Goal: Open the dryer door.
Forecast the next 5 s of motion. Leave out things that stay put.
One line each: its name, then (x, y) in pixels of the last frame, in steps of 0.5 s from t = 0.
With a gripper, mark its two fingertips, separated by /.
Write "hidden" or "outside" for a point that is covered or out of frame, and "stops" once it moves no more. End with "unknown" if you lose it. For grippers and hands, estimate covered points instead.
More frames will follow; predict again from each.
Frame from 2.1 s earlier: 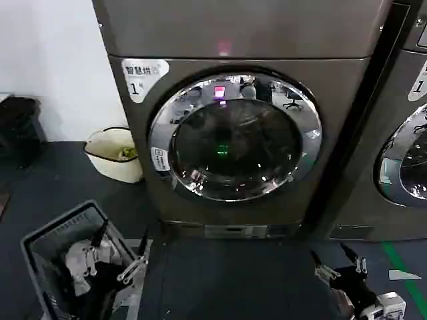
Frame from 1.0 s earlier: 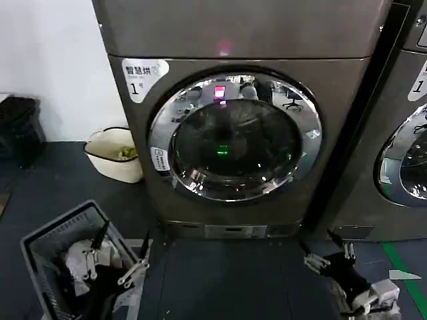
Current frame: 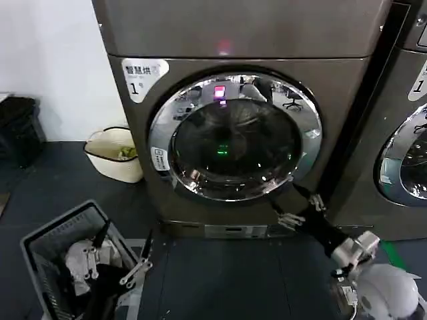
right gripper: (268, 197)/(292, 183) (252, 191)/(271, 171) (231, 182)/(253, 163) (213, 176)/(236, 157) (200, 172)/(223, 153) (186, 171)/(210, 150) (173, 171)/(198, 149) (161, 172)/(186, 148) (149, 172)/(175, 149) (141, 176)/(167, 150) (134, 181)/(160, 153)

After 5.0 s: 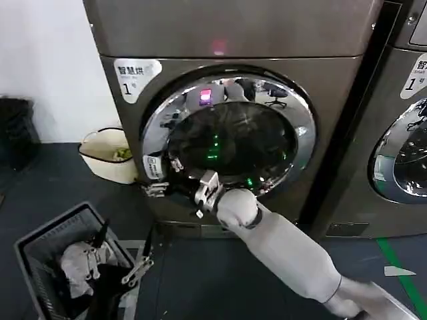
round chrome-rimmed glass dryer door: (228, 140) (230, 146) (231, 152) (232, 163) (237, 174) (244, 184) (247, 188) (257, 197) (282, 213) (323, 223) (372, 219)
left gripper: (108, 218)/(153, 224) (80, 211)/(124, 218) (53, 204)/(95, 213) (70, 189)/(108, 202) (104, 182)/(136, 202) (149, 182)/(173, 209) (183, 183)/(198, 218) (210, 184)/(225, 223) (240, 185)/(257, 225) (275, 184)/(291, 223) (312, 183)/(328, 220)
right gripper: (134, 181)/(160, 153) (138, 198)/(161, 165) (143, 215)/(162, 177) (152, 243)/(170, 199) (168, 262)/(187, 213) (190, 275)/(210, 223) (242, 249)/(262, 209) (336, 232)/(371, 218) (415, 243)/(426, 234) outside outside

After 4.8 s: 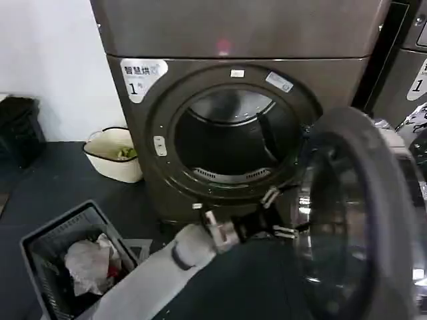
round chrome-rimmed glass dryer door: (360, 225) (390, 211) (397, 191) (398, 179) stops
left gripper: (300, 185)/(312, 223) (332, 180)/(351, 215) (341, 177)/(362, 211) (346, 179)/(366, 211) (318, 184)/(339, 217) (230, 197)/(254, 225) (177, 219)/(194, 240) (123, 241)/(133, 255) (100, 251)/(107, 263) (98, 253)/(105, 266) (96, 256)/(102, 269)

